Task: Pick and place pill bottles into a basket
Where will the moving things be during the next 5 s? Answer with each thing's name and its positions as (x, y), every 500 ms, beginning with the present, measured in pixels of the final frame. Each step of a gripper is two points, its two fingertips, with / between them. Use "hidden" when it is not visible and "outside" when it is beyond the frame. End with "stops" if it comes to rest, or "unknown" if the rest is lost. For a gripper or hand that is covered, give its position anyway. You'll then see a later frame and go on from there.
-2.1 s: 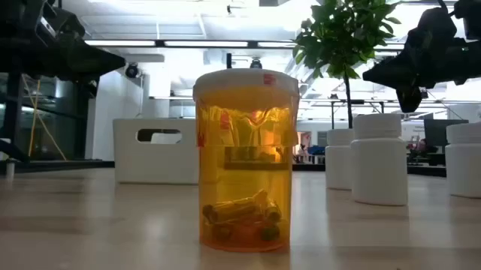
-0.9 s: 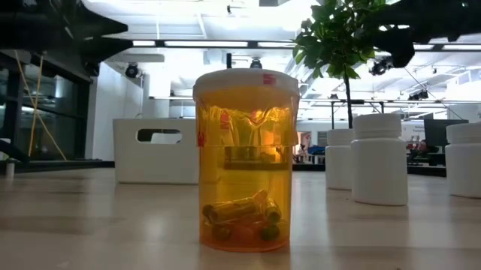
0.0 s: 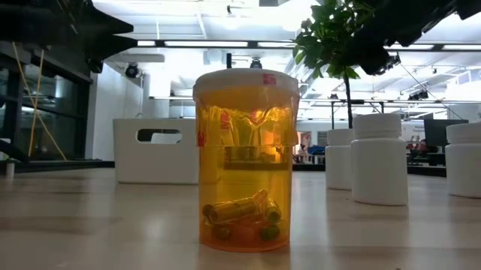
white pill bottle: (343, 160) (343, 160) (343, 160) (343, 160) (326, 141) (304, 117) (283, 94) (234, 70) (193, 94) (187, 128) (185, 141)
robot's right gripper: (352, 43)/(338, 62) (342, 85)/(327, 99) (342, 117)/(325, 128) (341, 135)/(326, 141) (339, 136)/(328, 141) (329, 128)/(322, 133) (275, 70)/(274, 79) (227, 43)/(229, 51) (185, 72)/(189, 79) (186, 105)/(190, 109) (184, 119)/(188, 124)

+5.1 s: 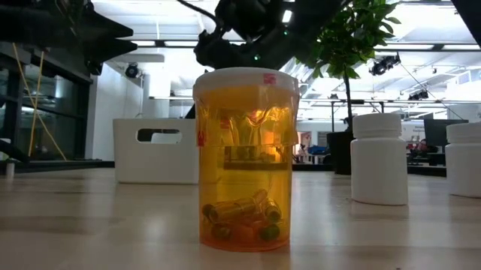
robot's right gripper: (184, 124)/(188, 129) (183, 128)/(188, 135) (181, 121)/(186, 129) (189, 80)/(194, 94) (275, 71)/(269, 86) (390, 72)/(371, 88) (472, 68)/(438, 98) (437, 81)/(415, 104) (479, 77)/(426, 103) outside/(433, 137) outside/(439, 148)

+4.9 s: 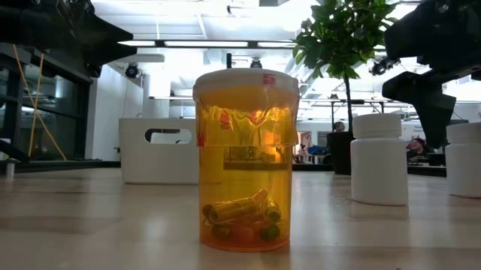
white pill bottle: (470, 160) (473, 160) (384, 126) (282, 73) hidden (190, 119) hidden hidden hidden hidden hidden
robot's right gripper: outside/(437, 148) outside/(456, 147) (412, 118)/(393, 123) (277, 60)/(275, 68) (223, 44)/(227, 52) (197, 84)/(201, 88) (198, 116)/(200, 118) (202, 133)/(203, 135) (207, 136)/(208, 137) (195, 104)/(197, 107) (208, 21)/(208, 33)

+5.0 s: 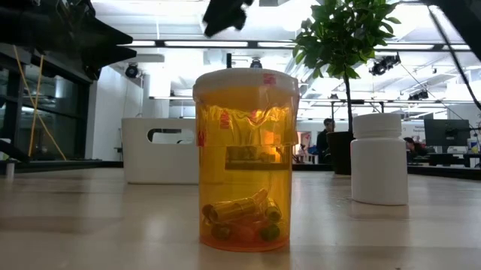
white pill bottle: (379, 160) (379, 160) (379, 160) (379, 160) (379, 160) (379, 160) (380, 160) hidden hidden (229, 77) (199, 90)
robot's right gripper: (208, 21)/(208, 33) (269, 9)/(265, 25) (362, 40)/(332, 65) (389, 51)/(337, 82) (391, 115)/(339, 130) (399, 121)/(344, 132) (392, 128)/(358, 134) (378, 130)/(353, 136) (288, 88)/(279, 95) (228, 56)/(227, 61) (202, 82)/(203, 84)

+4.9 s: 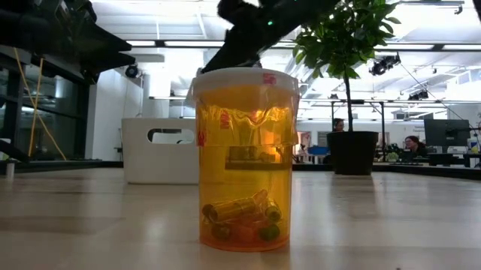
robot's left gripper: (135, 61)/(132, 47) (135, 61)/(132, 47) (135, 61)/(133, 47) (136, 61)/(133, 47) (133, 70)/(130, 56) (128, 68)/(125, 55) stops
robot's right gripper: (203, 72)/(204, 75) (205, 107)/(205, 109) (207, 125)/(208, 126) (209, 128)/(210, 129) (202, 96)/(204, 101) (251, 56)/(248, 65) (319, 2)/(310, 17) (460, 37)/(419, 71) outside/(471, 74) outside outside

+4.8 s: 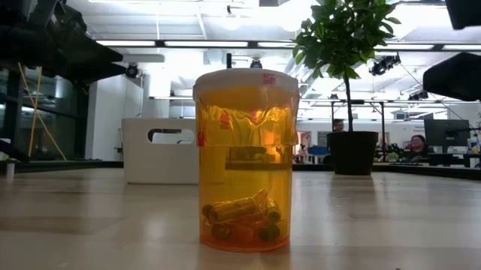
orange pill bottle: hidden hidden hidden hidden (323, 108) (265, 112) (207, 116) (183, 125) (179, 137) (173, 147) (171, 149)
robot's right gripper: outside outside outside outside/(433, 136) (299, 80)/(285, 84) (214, 51)/(212, 54) (183, 87)/(183, 88) (181, 127)/(180, 127) (183, 128)/(182, 129) (185, 129)/(183, 130) (170, 71)/(173, 75)

